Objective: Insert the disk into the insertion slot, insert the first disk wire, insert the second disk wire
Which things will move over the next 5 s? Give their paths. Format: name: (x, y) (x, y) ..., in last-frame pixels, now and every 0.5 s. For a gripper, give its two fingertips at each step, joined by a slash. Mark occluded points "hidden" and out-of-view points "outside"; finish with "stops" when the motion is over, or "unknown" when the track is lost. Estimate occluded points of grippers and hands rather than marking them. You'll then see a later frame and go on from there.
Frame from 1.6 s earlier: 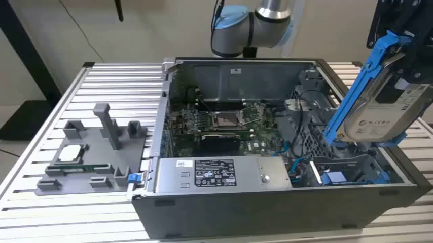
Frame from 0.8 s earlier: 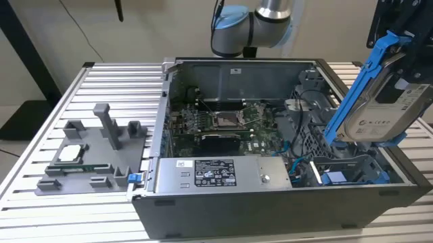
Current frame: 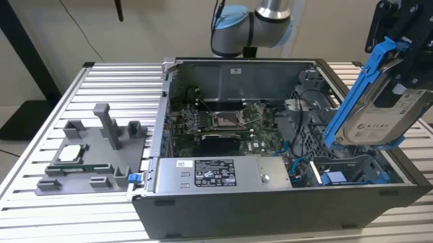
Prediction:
hard disk in blue caddy: (384, 101) (383, 104) (382, 107) (381, 107) (379, 111) (377, 115) (376, 118) (373, 123) (370, 128) (366, 131) (364, 134)
gripper: (375, 99)/(375, 99) (373, 103)/(373, 103) (372, 105)/(372, 105) (372, 105)/(372, 105) (369, 109)/(369, 109) (367, 112)/(367, 112) (368, 116)/(368, 116) (367, 121)/(367, 121) (364, 126)/(364, 126) (360, 130)/(360, 130) (359, 133)/(359, 133)

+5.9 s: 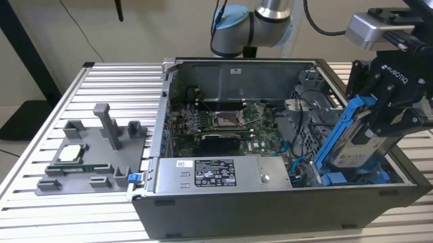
hard disk in blue caddy: (361, 138) (354, 149) (348, 160) (342, 171) stops
gripper: (354, 135)/(354, 135) (349, 128)/(360, 143) (345, 110)/(375, 150) (342, 105)/(371, 144) (338, 106)/(366, 143) (336, 104)/(362, 142) (334, 107)/(358, 145) (341, 127)/(341, 127) stops

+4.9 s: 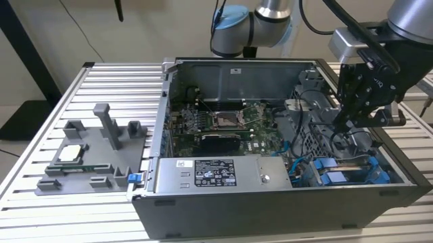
black disk cable: (323, 125) (323, 125) (323, 125) (323, 126) (324, 127) (325, 129) (326, 131) stops
gripper: (340, 127)/(340, 127) (340, 128)/(340, 128) (340, 129)/(340, 129) (341, 131)/(341, 131) (343, 134)/(343, 134) (345, 138)/(345, 138) (347, 141)/(347, 141) stops

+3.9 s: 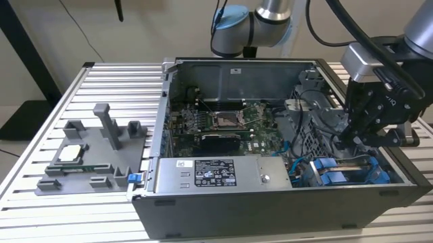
black disk cable: (327, 131) (327, 131) (328, 132) (329, 132) (330, 132) (332, 133) (334, 134) (336, 134) (337, 135) stops
gripper: (346, 141)/(346, 141) (347, 142)/(347, 142) (347, 142)/(347, 142) (349, 143)/(349, 143) (352, 144)/(352, 144) (353, 147)/(353, 147) (354, 150)/(354, 150) (356, 151)/(356, 151) (356, 152)/(356, 152) (358, 153)/(358, 153) (359, 155)/(359, 155)

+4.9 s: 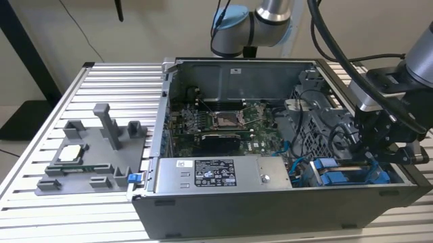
gripper: (359, 154)/(359, 154) (358, 155)/(358, 155) (358, 156)/(358, 156) (358, 156)/(358, 156) (358, 156)/(358, 156) (357, 156)/(357, 156) (357, 156)/(357, 156) (357, 157)/(357, 157) (349, 136)/(371, 177) (353, 129)/(377, 171) (357, 122)/(382, 164)

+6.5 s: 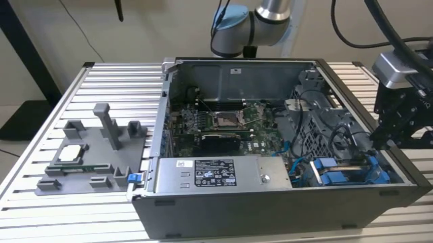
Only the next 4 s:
gripper: (370, 119)/(397, 161) (370, 118)/(395, 159) (370, 119)/(393, 160) (376, 142)/(376, 142) (377, 140)/(377, 140) (379, 139)/(379, 139) (378, 139)/(378, 139) (377, 140)/(377, 140) (380, 140)/(380, 140)

